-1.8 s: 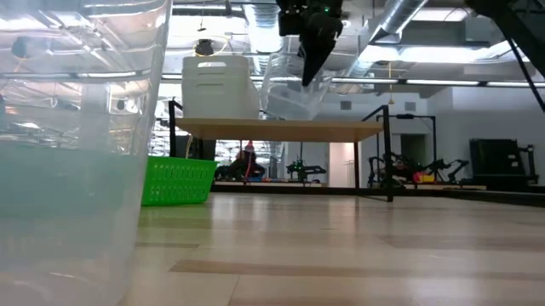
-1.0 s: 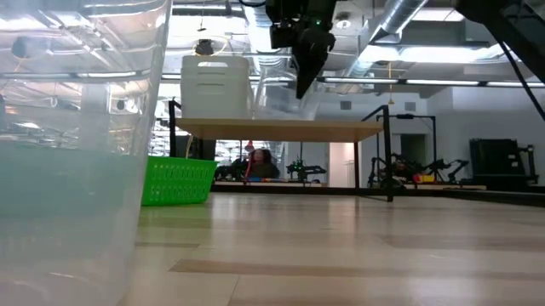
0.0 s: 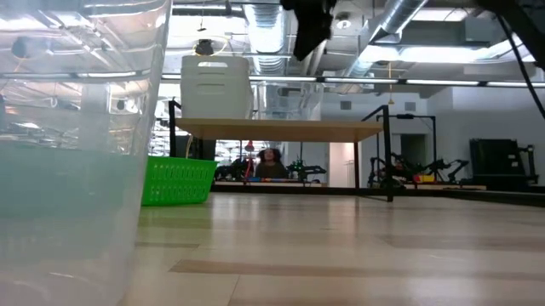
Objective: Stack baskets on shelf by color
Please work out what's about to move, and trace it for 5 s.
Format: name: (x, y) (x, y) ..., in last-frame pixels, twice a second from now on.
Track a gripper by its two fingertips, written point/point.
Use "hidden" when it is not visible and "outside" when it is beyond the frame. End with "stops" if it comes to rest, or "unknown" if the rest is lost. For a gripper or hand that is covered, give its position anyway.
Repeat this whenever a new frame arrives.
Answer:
robot's right gripper: (293, 57)/(297, 61) (321, 90)/(327, 91) (324, 89)/(330, 90) (320, 89)/(328, 90) (324, 90)/(332, 91) (333, 82)/(340, 83) (376, 81)/(384, 81) (341, 110)/(349, 113) (317, 98)/(325, 103) (310, 88)/(317, 94) (410, 54)/(420, 62)

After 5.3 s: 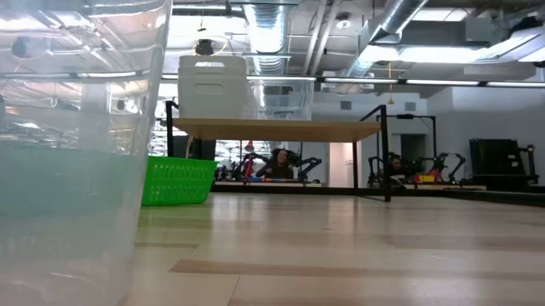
clear plastic bin: hidden hidden hidden hidden hidden hidden hidden (479, 95) (366, 18) (296, 41) (292, 61)
robot's left gripper: outside outside outside outside outside outside outside outside outside stops
robot's right gripper: outside outside outside outside outside outside outside (437, 71)/(437, 71) (336, 24)/(336, 24) (281, 56)/(281, 56) (275, 73)/(275, 73)

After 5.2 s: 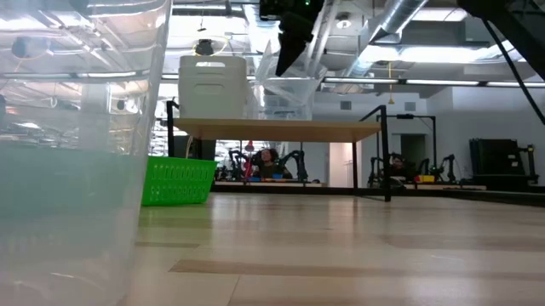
clear plastic bin: (290, 70) (290, 74) (282, 82) (282, 85) (282, 88) stops
robot's left gripper: (140, 1)/outside (140, 1)/outside (140, 1)/outside (140, 1)/outside (140, 1)/outside (140, 1)/outside (140, 1)/outside outside (167, 5)/outside (156, 13)/outside (151, 26)/outside
robot's right gripper: (275, 74)/(275, 74) (276, 74)/(276, 74) (269, 70)/(270, 71) (266, 61)/(269, 63) (277, 36)/(284, 36) (274, 84)/(281, 84) (278, 72)/(285, 71) outside outside outside outside

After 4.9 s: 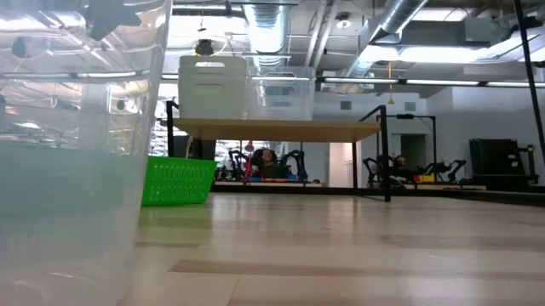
clear plastic bin: (72, 149) (72, 149) (153, 138) hidden hidden hidden (285, 48) (285, 60) (286, 68) (287, 74) (288, 77)
robot's left gripper: (151, 26)/outside (150, 30)/(149, 3) (151, 32)/(153, 7) (156, 23)/outside (163, 15)/outside (163, 18)/outside stops
robot's right gripper: outside outside (206, 203)/(206, 203) outside outside (284, 46)/(284, 46) (284, 73)/(284, 73) (289, 77)/(289, 77) (294, 80)/(294, 80) (295, 81)/(294, 81) (300, 81)/(299, 81)

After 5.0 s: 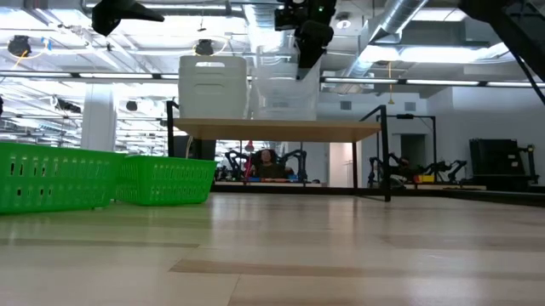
robot's left gripper: (162, 19)/outside (163, 19)/outside (163, 19)/outside (162, 19)/outside (162, 20)/outside (162, 20)/outside (162, 21)/outside (158, 28)/(167, 4) (158, 28)/(167, 4) (138, 33)/outside (122, 53)/(128, 24)
robot's right gripper: (300, 81)/(299, 81) (304, 78)/(303, 78) (301, 75)/(300, 77) (302, 62)/(301, 64) (299, 63)/(298, 64) (287, 58)/(287, 59) (274, 51)/(279, 49) (277, 76)/(281, 73) (278, 54)/(282, 53) outside (218, 13)/(218, 25)

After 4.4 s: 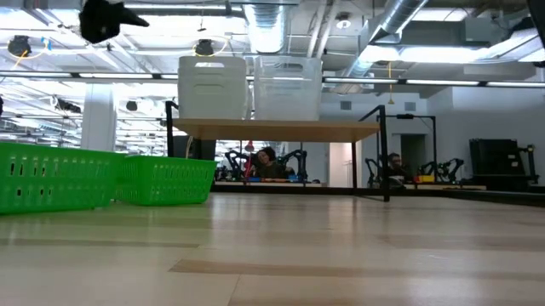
clear plastic bin: (287, 100) (287, 100) (287, 100) (287, 100) (287, 100) (287, 100) (287, 100) (287, 100) (284, 100) (279, 100) (276, 99)
clear plastic bin: (287, 91) (287, 91) (287, 91) (287, 91) (287, 91) (287, 91) (287, 91) (287, 91) (285, 91) (279, 91) (276, 90)
clear plastic bin: (288, 84) (288, 84) (288, 84) (288, 84) (288, 84) (288, 84) (288, 84) (288, 84) (285, 84) (280, 83) (277, 83)
green perforated basket: (164, 181) (164, 181) (164, 181) (164, 181) (184, 174) (238, 67) (294, 15) (352, 41) (349, 76) (342, 98) (338, 104)
robot's left gripper: (148, 24)/outside (123, 53)/(129, 23) (121, 53)/(126, 26) (123, 48)/(130, 23) (124, 49)/(132, 24) (125, 49)/(133, 25) (127, 49)/(136, 26) stops
robot's right gripper: outside outside/(228, 5) (182, 88)/(179, 90) (182, 165)/(175, 160) (203, 190)/(202, 189) (230, 45)/(229, 46) outside (348, 45)/(348, 45) (346, 80)/(346, 80) (337, 106)/(337, 106) (337, 109)/(337, 109)

